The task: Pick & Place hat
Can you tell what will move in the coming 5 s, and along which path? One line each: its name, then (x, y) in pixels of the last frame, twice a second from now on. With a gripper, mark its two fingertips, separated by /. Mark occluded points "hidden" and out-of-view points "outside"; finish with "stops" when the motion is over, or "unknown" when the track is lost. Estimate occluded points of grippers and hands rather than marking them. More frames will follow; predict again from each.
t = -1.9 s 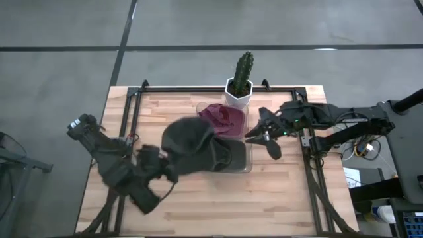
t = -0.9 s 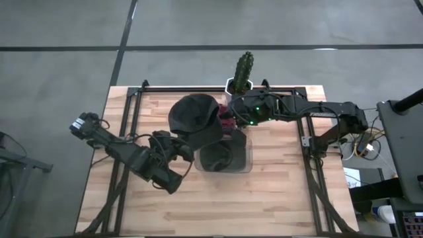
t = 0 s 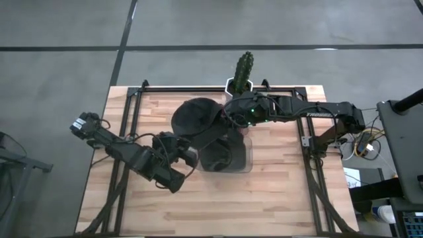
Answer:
dark gray baseball cap: (200, 123) (212, 136) (223, 148) (222, 152) stops
robot's left gripper: (189, 138)/(191, 139) (183, 142)/(184, 143) (174, 147)/(175, 148) (162, 147)/(164, 148) (158, 145)/(159, 146) (158, 144)/(159, 146) (158, 144)/(159, 146) (158, 145)/(159, 146) (159, 144)/(160, 145) (159, 144)/(160, 145) (158, 136)/(159, 138)
robot's right gripper: (218, 122)/(218, 122) (232, 123)/(232, 123) (237, 138)/(237, 138) (230, 140)/(230, 140) (229, 142)/(229, 142) (229, 143)/(228, 141) (236, 136)/(234, 130) (216, 132)/(216, 130) (219, 136)/(219, 136) (223, 135)/(223, 135) (230, 128)/(230, 128)

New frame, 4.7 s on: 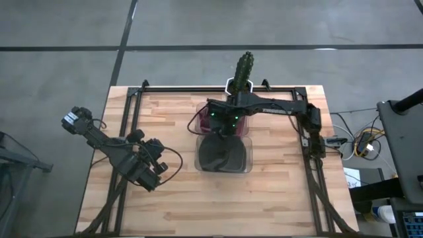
robot's left gripper: (159, 143)/(160, 145) (153, 139)/(154, 141) (165, 160)/(165, 162) (180, 142)/(180, 144) (170, 142)/(170, 144) (167, 140)/(167, 141) stops
robot's right gripper: (224, 135)/(224, 135) (241, 123)/(241, 123) (272, 128)/(272, 128) (275, 144)/(275, 144) (281, 144)/(281, 144) (290, 146)/(290, 146) (273, 136)/(273, 136) (271, 140)/(271, 140) (268, 142)/(268, 142) stops

